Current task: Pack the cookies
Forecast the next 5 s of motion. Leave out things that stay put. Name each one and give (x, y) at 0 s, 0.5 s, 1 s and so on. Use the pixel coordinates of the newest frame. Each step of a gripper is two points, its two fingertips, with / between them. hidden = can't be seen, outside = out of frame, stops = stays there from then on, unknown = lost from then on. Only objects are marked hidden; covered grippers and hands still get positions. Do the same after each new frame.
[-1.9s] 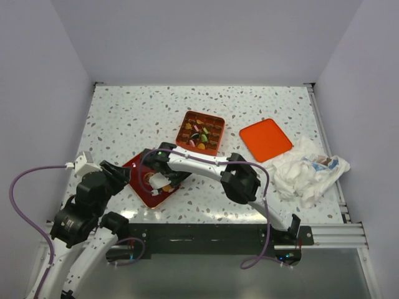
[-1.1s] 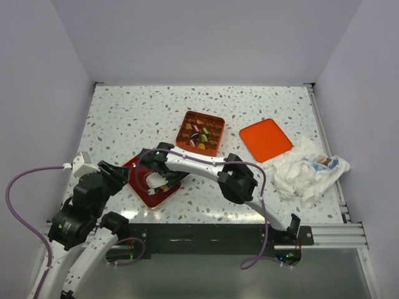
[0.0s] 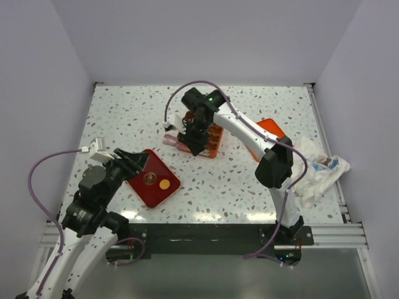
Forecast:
pink tongs: (183, 146) (190, 131) (185, 131) (184, 132) (183, 135) (179, 135) (174, 133) (169, 131) (166, 130) stops
robot's left gripper: (141, 156)/(148, 152) (169, 143)/(177, 145) (177, 133)/(184, 139) (179, 128)/(186, 134) (181, 126)/(185, 129) (174, 127)/(177, 129) (168, 123)/(170, 125) (163, 123)/(165, 124) (159, 121)/(160, 121) (158, 119)/(159, 120) (151, 124)/(155, 124)
robot's right gripper: (194, 155)/(194, 150) (193, 142)/(193, 139) (188, 145)/(187, 143) (187, 147)/(186, 145) (186, 150)/(184, 148) (187, 149)/(184, 147) (183, 148)/(180, 147) (174, 140)/(173, 139) (171, 140)/(169, 140) stops

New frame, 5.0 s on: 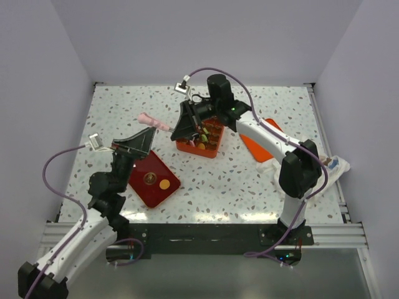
pink tongs: (166, 128) (175, 141) (181, 170) (179, 180) (178, 180) (176, 181) stops
robot's left gripper: (149, 127)/(153, 126) (121, 150)/(134, 142) (106, 156)/(127, 147) (100, 161)/(120, 151) (103, 163)/(123, 153) (105, 164)/(124, 153) stops
robot's right gripper: (172, 139)/(171, 138) (184, 149)/(184, 146) (194, 173)/(193, 168) (194, 177)/(192, 172) (191, 176)/(189, 170) (189, 176)/(187, 169) (189, 178)/(187, 170) (190, 179)/(188, 173) stops

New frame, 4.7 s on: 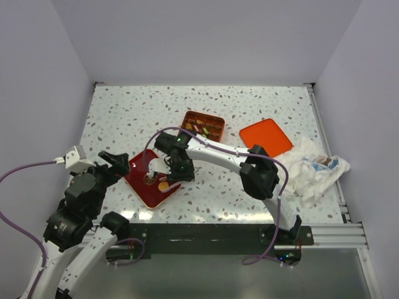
pink tongs: (175, 182) (175, 182) (186, 158) (205, 138) (229, 125) (231, 122) (231, 121) (228, 123) (227, 123) stops
round orange cookie: (163, 186) (163, 187) (172, 161) (192, 140) (216, 128) (218, 127) (219, 126) (218, 128) stops
robot's left gripper: (107, 164)/(125, 153) (107, 164)/(125, 153) (108, 162)/(127, 152) (112, 158)/(131, 148) (114, 159)/(133, 149) (114, 159)/(132, 149) (114, 159)/(133, 150) (113, 160)/(132, 150) stops
robot's right gripper: (189, 180)/(187, 173) (189, 181)/(187, 175) (192, 166)/(191, 159) (228, 130)/(229, 124) (241, 128)/(242, 122) (243, 126)/(243, 120) (241, 123)/(241, 117) (241, 122)/(239, 116) (240, 119)/(238, 113) (239, 118)/(236, 112) (237, 118)/(234, 113)

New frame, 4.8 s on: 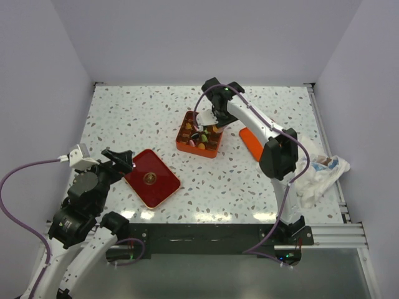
pink tongs: (224, 123) (224, 123) (221, 122) (218, 120) (219, 121) (234, 110) (245, 103) stops
orange square lid: (266, 140) (266, 140) (266, 140) (266, 140) (266, 140) (266, 140) (266, 140) (266, 140) (265, 139) (265, 134) (264, 129)
robot's left gripper: (111, 160)/(129, 151) (110, 162)/(129, 152) (111, 162)/(129, 152) (111, 162)/(130, 152) (131, 160)/(150, 153) (141, 158)/(159, 151) (142, 158)/(158, 149) (146, 154)/(161, 145) (156, 156)/(172, 149) stops
robot's right gripper: (238, 118)/(235, 112) (236, 118)/(233, 112) (237, 118)/(233, 111) (232, 115)/(230, 110) (230, 131)/(232, 127) (249, 107)/(253, 107) (248, 106)/(257, 98) (245, 129)/(251, 124) (248, 146)/(256, 143) (244, 148)/(250, 145) (247, 147)/(247, 147)

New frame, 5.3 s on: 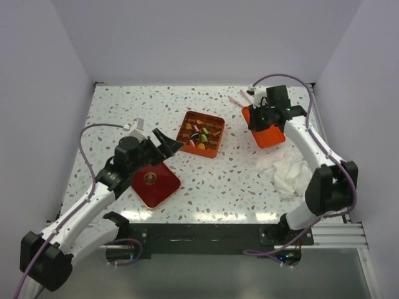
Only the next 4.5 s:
orange square lid: (264, 126) (240, 126) (217, 126) (207, 124) (198, 118) (189, 115) (178, 115) (180, 111) (183, 114) (186, 117)
robot's left gripper: (169, 151)/(182, 144) (189, 121)/(200, 115) (198, 132)/(207, 126) (200, 131)/(202, 130) (181, 107)/(183, 107) (172, 121)/(173, 122) (170, 119)/(171, 121) (173, 116)/(174, 117) (174, 118)/(175, 119) (181, 121)/(182, 123)
robot's right gripper: (249, 128)/(249, 128) (232, 142)/(232, 142) (222, 150)/(222, 150) (218, 153)/(218, 150) (217, 135)/(231, 118) (210, 111)/(220, 116) (206, 110)/(212, 126) (205, 109)/(210, 126) (201, 109)/(205, 125) (193, 117)/(194, 119)

